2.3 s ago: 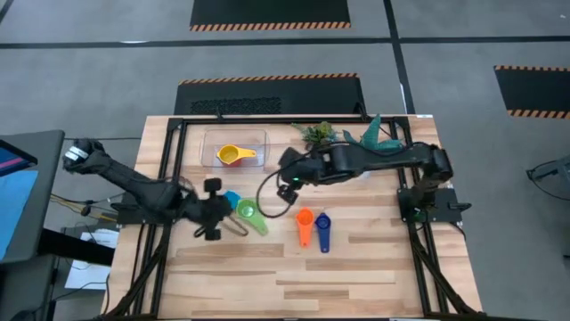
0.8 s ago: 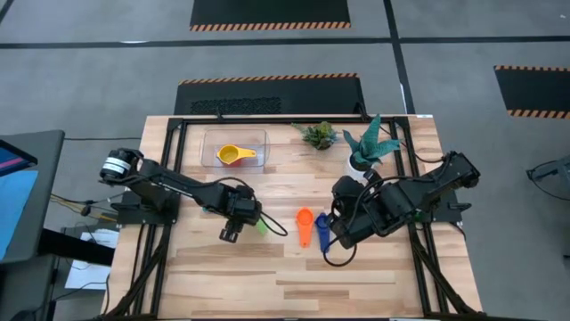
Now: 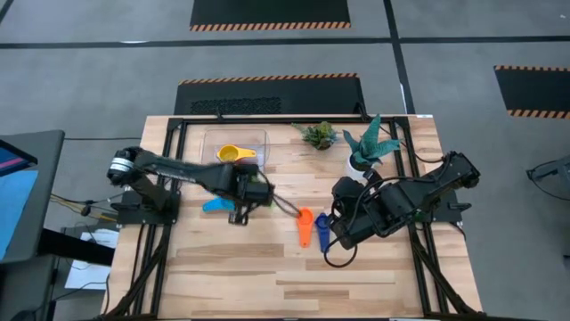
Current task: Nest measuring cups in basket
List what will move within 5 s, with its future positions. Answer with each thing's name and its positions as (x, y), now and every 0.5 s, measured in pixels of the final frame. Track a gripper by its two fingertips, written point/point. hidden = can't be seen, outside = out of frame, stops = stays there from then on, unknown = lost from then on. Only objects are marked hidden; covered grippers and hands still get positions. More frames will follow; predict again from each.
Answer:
green measuring cup: (248, 194) (231, 144) (226, 147) (232, 153) stops
robot's left gripper: (250, 192)/(250, 192) (233, 145)/(233, 145) (228, 152)/(228, 152) (234, 157)/(234, 157) (234, 157)/(234, 158) (234, 158)/(234, 159) (234, 158)/(234, 159) (233, 155)/(234, 157) (232, 155)/(236, 158) (227, 159)/(232, 163) (214, 186)/(217, 192)

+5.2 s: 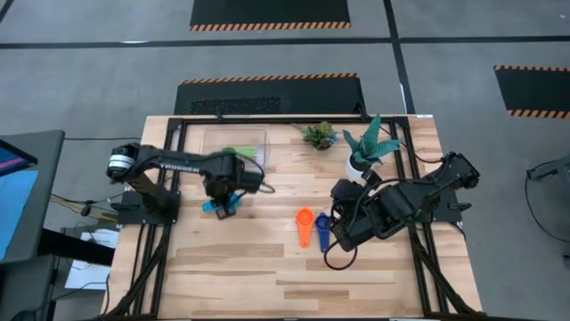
robot's left gripper: (212, 195)/(215, 201) (203, 203)/(205, 209) (212, 207)/(214, 213) (225, 218)/(225, 225) (209, 209)/(209, 209) (207, 197)/(207, 197) (212, 193)/(212, 193) (214, 201)/(214, 201) (232, 209)/(232, 209) (223, 210)/(223, 210) (214, 209)/(214, 209)

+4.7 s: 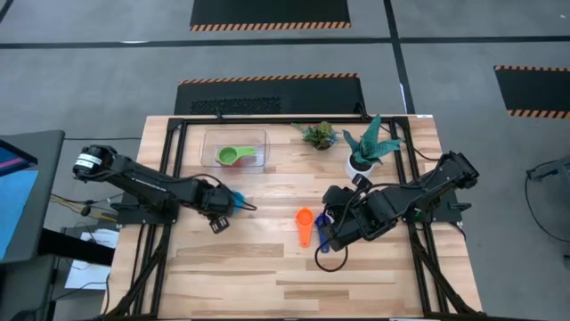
light blue measuring cup: (228, 201) (229, 200) (231, 198) (235, 196) (237, 196) (238, 197) (238, 197) (238, 197) (242, 192) (250, 181) (258, 170)
robot's left gripper: (218, 210)/(218, 210) (215, 205)/(215, 205) (217, 197)/(217, 197) (227, 194)/(228, 194) (231, 185)/(231, 185) (239, 207)/(239, 207) (238, 213)/(243, 219) (238, 207)/(245, 215) (235, 206)/(243, 214) (239, 213)/(241, 216) (260, 198)/(260, 198)

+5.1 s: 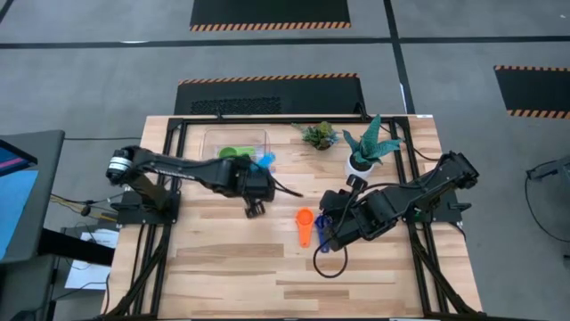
light blue measuring cup: (259, 168) (236, 140) hidden hidden hidden hidden hidden (231, 152) stops
robot's left gripper: (255, 182)/(255, 182) (227, 151)/(227, 151) (229, 164)/(229, 164) (228, 162)/(228, 164) (229, 160)/(229, 163) (228, 158)/(227, 163) (222, 151)/(222, 158) (235, 143)/(236, 149) (235, 139)/(235, 139) (236, 140)/(236, 140) (238, 143)/(238, 143)

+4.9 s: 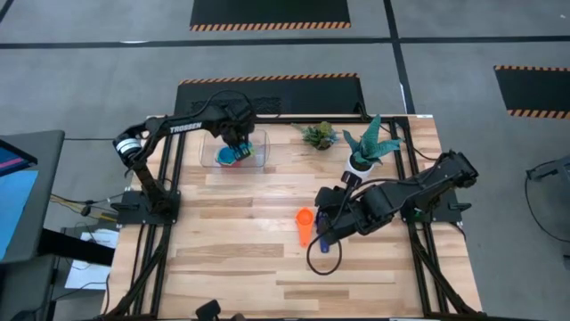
robot's left gripper: (238, 143)/(238, 143) (240, 145)/(240, 145) (231, 138)/(231, 138) (234, 197)/(234, 197) (207, 228)/(207, 228) stops
robot's right gripper: (320, 204)/(324, 196) (320, 204)/(324, 196) (320, 204)/(324, 196) (319, 210)/(322, 202) (306, 225)/(310, 218) (298, 215)/(303, 212) (301, 224)/(307, 221) (302, 217)/(306, 215) (294, 215)/(295, 215) (303, 218)/(303, 218) (302, 213)/(303, 213)

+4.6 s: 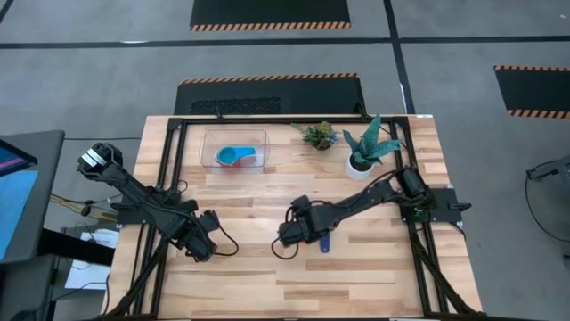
orange measuring cup: (302, 224) (302, 224) (301, 228) hidden (281, 206) (281, 203) (270, 194) (265, 190) stops
robot's right gripper: (304, 216)/(304, 216) (302, 214)/(303, 214) (303, 218)/(304, 218) (282, 213)/(283, 213) (256, 193)/(256, 192) (290, 211)/(291, 211) (280, 212)/(281, 212) (285, 219)/(285, 219) (324, 236)/(324, 236) (331, 230)/(331, 230) (304, 215)/(304, 214)

